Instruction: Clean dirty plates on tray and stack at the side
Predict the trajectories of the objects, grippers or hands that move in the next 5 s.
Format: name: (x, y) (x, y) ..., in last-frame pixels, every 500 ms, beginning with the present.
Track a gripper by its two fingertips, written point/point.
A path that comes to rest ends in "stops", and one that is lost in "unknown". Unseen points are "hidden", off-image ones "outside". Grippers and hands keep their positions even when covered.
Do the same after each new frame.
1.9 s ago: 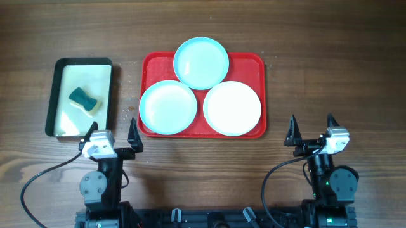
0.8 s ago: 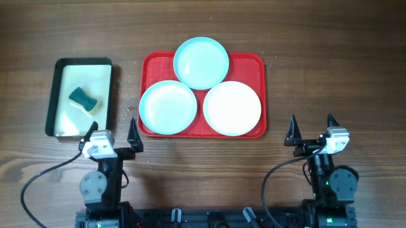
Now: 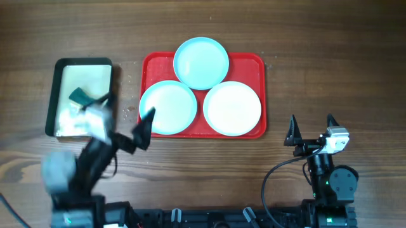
green and yellow sponge: (85, 101) (85, 101) (85, 101) (85, 102) (85, 102) (86, 103) (85, 102) (81, 99) (70, 84) (69, 82) (99, 72)
robot's left gripper: (116, 92)/(152, 108) (69, 87)/(102, 70) (54, 97)/(76, 72) (78, 111)/(93, 94) (80, 107)/(91, 95) (83, 108)/(96, 93) (74, 113)/(93, 92) (88, 103)/(88, 103) (66, 76)/(66, 76) (69, 81)/(69, 81) (126, 71)/(126, 71)

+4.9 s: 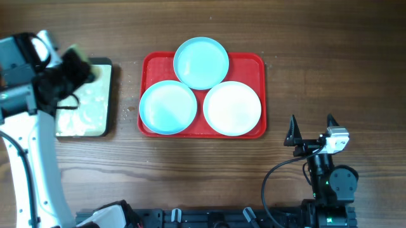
green and yellow sponge: (82, 63) (164, 109) (161, 108) (161, 108) (161, 108) (161, 108) (161, 108) (161, 109) (161, 110) (158, 107) (149, 96)
robot's left gripper: (88, 67)/(88, 67) (165, 108)/(172, 106) (125, 97)/(155, 84) (105, 104)/(134, 87) (105, 102)/(134, 85) (107, 101)/(132, 86) (131, 111)/(147, 101) (151, 106)/(164, 100) (155, 110)/(168, 102) (158, 108)/(158, 108) (151, 90)/(151, 90)
robot's right gripper: (293, 116)/(327, 115) (293, 116)/(327, 115) (294, 113)/(330, 110) (278, 81)/(312, 51) (199, 70)/(215, 67) (186, 96)/(196, 94) (192, 100)/(196, 99) stops

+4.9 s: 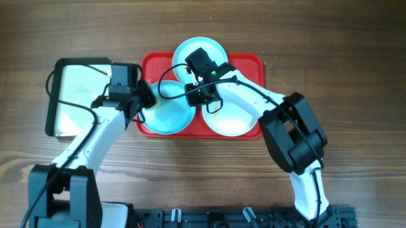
green and yellow sponge: (149, 96) hidden hidden hidden (111, 115) (111, 115) (112, 115) (125, 106) (141, 95) (157, 84) (157, 88)
light blue plate: (167, 107) (166, 107) (167, 94) (170, 60) (180, 56) (256, 42) (297, 65) (300, 70) stops
mint green plate: (200, 63) (200, 63) (200, 63) (200, 63) (200, 63) (200, 63) (200, 63) (192, 72) (184, 82) (175, 92) (173, 94)
robot's left gripper: (145, 94)/(145, 94) (159, 98)/(159, 98) (105, 90)/(105, 90) (98, 108)/(99, 108) (100, 108)/(100, 108) (100, 109)/(100, 108) (102, 108)/(102, 108) (104, 106)/(104, 106) (105, 106)/(105, 106) (148, 84)/(148, 84) (157, 96)/(157, 96)
robot's right gripper: (192, 100)/(194, 100) (193, 100)/(193, 100) (192, 97)/(192, 97) (183, 42)/(183, 42) (175, 55)/(175, 54) (280, 30)/(280, 30) (325, 58)/(338, 63) (224, 43)/(240, 43) (222, 60)/(225, 61) (198, 84)/(198, 84) (196, 86)/(196, 86)

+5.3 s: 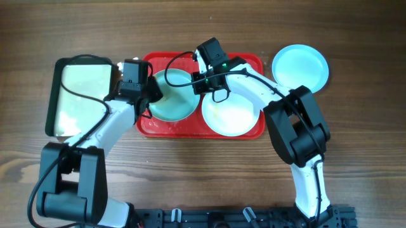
green and yellow sponge: (155, 92) hidden hidden (94, 117) (94, 118) (94, 118) (94, 118) (94, 118) (112, 108) (132, 97) (155, 94)
mint green plate: (172, 94) (172, 94) (173, 84) (175, 64) (233, 44) (304, 40) (301, 67) stops
white plate: (231, 108) (231, 108) (231, 108) (231, 108) (231, 108) (231, 108) (231, 108) (234, 109) (216, 105) (196, 100) (182, 97)
robot's left gripper: (149, 89)/(149, 89) (143, 103)/(143, 103) (92, 103)/(92, 103) (83, 112)/(83, 112) (84, 113)/(84, 113) (84, 113)/(84, 113) (84, 112)/(84, 112) (84, 112)/(84, 112) (84, 112)/(84, 111) (100, 106)/(100, 106) (162, 84)/(162, 84)
robot's right gripper: (196, 86)/(196, 86) (194, 87)/(194, 87) (185, 53)/(185, 53) (156, 38)/(156, 38) (253, 22)/(253, 22) (347, 52)/(347, 52) (284, 70)/(303, 72) (244, 104)/(261, 96) (242, 88)/(242, 87) (201, 83)/(211, 79) (208, 89)/(208, 89)

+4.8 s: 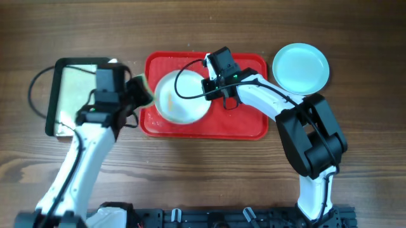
green and yellow sponge: (145, 90) (176, 103) (170, 91) (155, 91) (91, 108) (76, 112) (78, 110) (81, 102) (84, 94) stops
white plate: (183, 97) (182, 98) (181, 97) (180, 96) (180, 72) (179, 53) (210, 59) (255, 64) (301, 68) stops
robot's left gripper: (140, 89)/(140, 89) (173, 100)/(173, 100) (163, 82)/(163, 82) (151, 93)/(151, 93) (72, 104)/(72, 104) (63, 110)/(63, 110) (65, 110)/(65, 110) (69, 110)/(69, 110) (75, 91)/(76, 91) (62, 97)/(81, 71) (58, 130)/(81, 103)
robot's right gripper: (208, 89)/(208, 88) (208, 89)/(208, 89) (206, 89)/(206, 89) (206, 89)/(206, 89) (207, 51)/(207, 51) (170, 39)/(170, 39) (248, 38)/(249, 38) (334, 56)/(345, 62) (264, 52)/(281, 56) (239, 56)/(262, 56) (261, 105)/(295, 110)

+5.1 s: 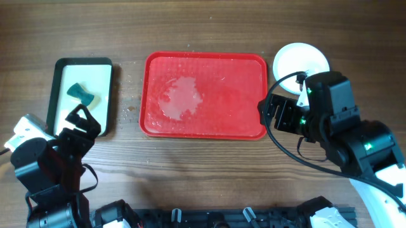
robot's left gripper: (60, 133)/(83, 106) (64, 139)/(87, 112) (65, 139)/(87, 112) (65, 139)/(87, 112) (64, 139)/(87, 112) (65, 140)/(88, 113) (102, 118)/(135, 117) (107, 115)/(140, 117) (102, 120)/(137, 120) (97, 122)/(132, 119) (97, 122)/(132, 119)
robot's right gripper: (259, 105)/(292, 112) (269, 100)/(301, 100) (284, 114)/(313, 109) (289, 117)/(323, 114) stops

